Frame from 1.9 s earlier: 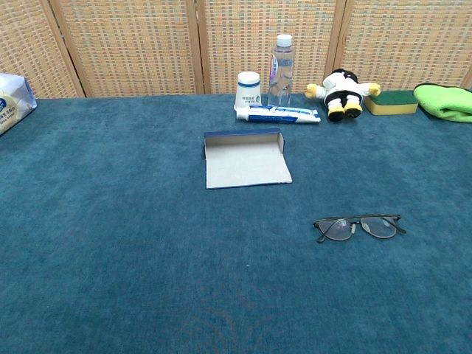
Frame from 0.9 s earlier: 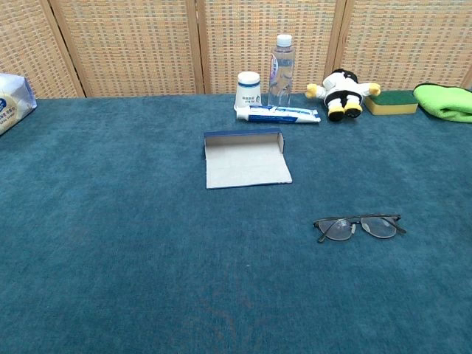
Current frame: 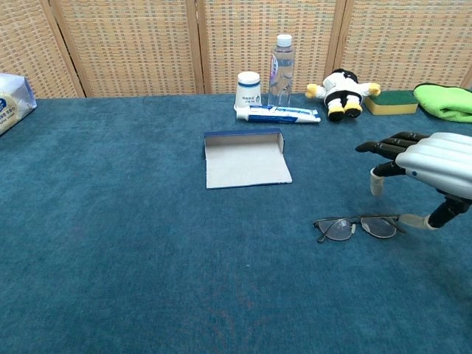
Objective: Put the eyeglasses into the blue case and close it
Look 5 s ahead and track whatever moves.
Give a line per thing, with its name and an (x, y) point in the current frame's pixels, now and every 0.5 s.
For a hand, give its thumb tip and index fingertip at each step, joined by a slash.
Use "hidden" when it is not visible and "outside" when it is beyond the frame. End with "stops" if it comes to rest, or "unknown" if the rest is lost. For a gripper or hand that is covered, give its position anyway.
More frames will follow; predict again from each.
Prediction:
black-framed eyeglasses: (359, 227) (359, 228) (363, 223) (349, 201) (304, 165) (275, 149) (261, 146) (260, 153) stops
five-fingered robot hand: (400, 218)/(377, 193) (376, 230)/(360, 212) (365, 227)/(365, 217) (348, 200)/(351, 193) (301, 163)/(305, 156) (270, 147)/(274, 140) (256, 144)/(260, 136) (253, 153)/(250, 132) (232, 138)/(222, 113) (220, 119)/(203, 112) (233, 131)/(218, 131)

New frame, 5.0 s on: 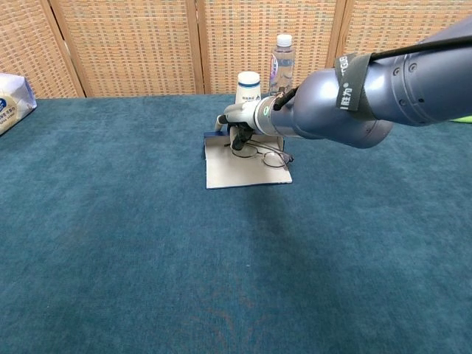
black-framed eyeglasses: (260, 153) (272, 164) (302, 181) (308, 191) (312, 198) (312, 200) (313, 205) (313, 205) (313, 205) (313, 205) (307, 203)
blue glasses case: (246, 158) (259, 172) (287, 189) (290, 196) (292, 201) (292, 204) (296, 212) stops
five-fingered robot hand: (233, 131)/(218, 131) (238, 135)/(223, 145) (284, 136)/(267, 153) (321, 143)/(302, 161) (326, 145)/(304, 162) (291, 147)/(270, 161) (293, 161)/(263, 163) (351, 182)/(297, 129) (370, 209)/(313, 148) (363, 221)/(308, 161) (347, 216)/(294, 157)

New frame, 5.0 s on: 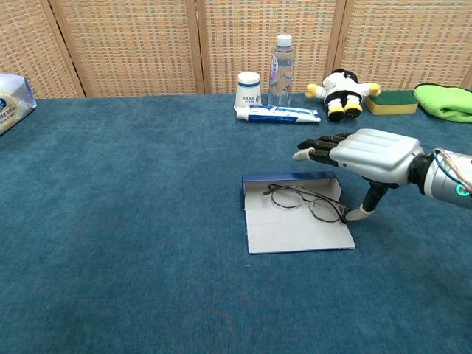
black-framed eyeglasses: (307, 203) (289, 200) (282, 192) (282, 193) (282, 193) (282, 193) (282, 193) (281, 192) (278, 185) (276, 181) (275, 181)
blue glasses case: (296, 212) (296, 212) (292, 212) (291, 212) (291, 212) (291, 212) (291, 212) (290, 211) (286, 202) (283, 189) (282, 188)
five-fingered robot hand: (347, 216)/(294, 157) (328, 209)/(280, 150) (319, 192)/(276, 133) (322, 193)/(274, 128) (314, 236)/(258, 181) (312, 251)/(255, 199) (311, 255)/(256, 205) (307, 253)/(255, 206) (298, 239)/(251, 193) (293, 215)/(251, 175) (292, 214)/(267, 190)

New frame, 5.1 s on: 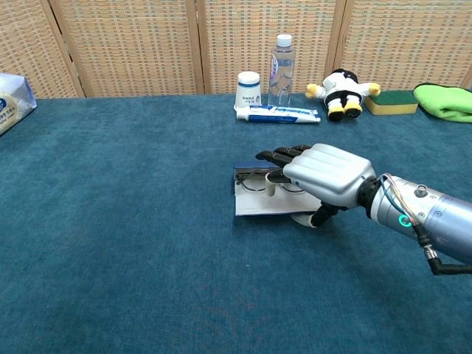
blue glasses case: (282, 189) (282, 192) (281, 202) (291, 218) (283, 222) (272, 223) (263, 220) (263, 220) (263, 220) (263, 220) (269, 222)
five-fingered robot hand: (292, 215)/(271, 195) (288, 209)/(274, 192) (293, 211)/(279, 194) (308, 221)/(290, 205) (301, 217)/(282, 204) (286, 214)/(267, 202) (272, 205)/(240, 193) (282, 205)/(212, 153) (308, 235)/(228, 184) (294, 251)/(219, 208) (282, 243)/(232, 211)

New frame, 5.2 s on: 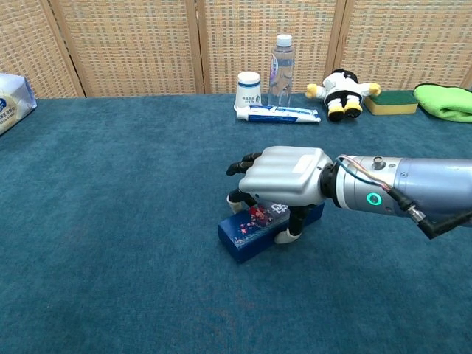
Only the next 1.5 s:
five-fingered robot hand: (277, 240)/(237, 212) (292, 243)/(217, 192) (378, 154)/(322, 61) outside

